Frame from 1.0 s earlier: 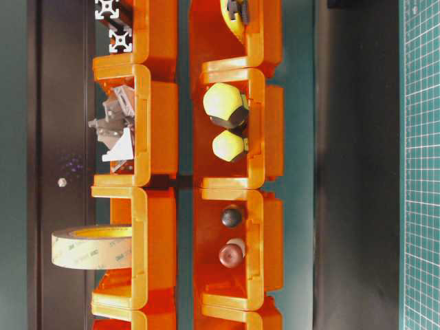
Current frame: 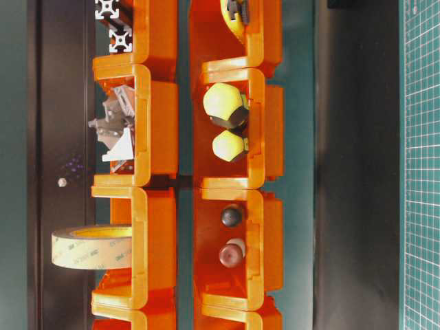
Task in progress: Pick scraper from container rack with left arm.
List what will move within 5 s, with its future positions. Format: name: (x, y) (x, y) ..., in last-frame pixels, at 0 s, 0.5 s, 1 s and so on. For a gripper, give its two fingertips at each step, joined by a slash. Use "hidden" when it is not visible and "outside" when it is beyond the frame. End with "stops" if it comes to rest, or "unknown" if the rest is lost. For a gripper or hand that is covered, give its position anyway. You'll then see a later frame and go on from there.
scraper with wooden handle: hidden hidden hidden hidden hidden hidden hidden (168, 313) (175, 270) (296, 174) (324, 154)
robot gripper: outside outside outside outside outside outside outside outside (107, 282)/(131, 303) (244, 185)/(266, 202) (279, 160)/(299, 175)

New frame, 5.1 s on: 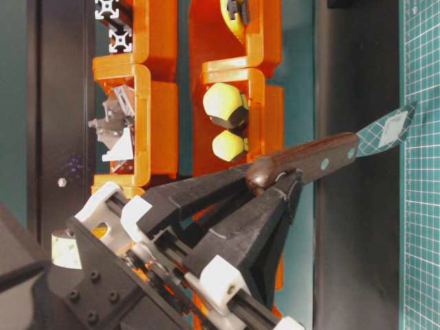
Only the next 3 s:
scraper with wooden handle: (324, 154) (370, 175) (434, 135) (431, 128) stops
robot gripper: (279, 159)/(299, 175) (301, 177)/(365, 210) (368, 243)/(439, 299) (354, 307)/(439, 329) outside outside outside

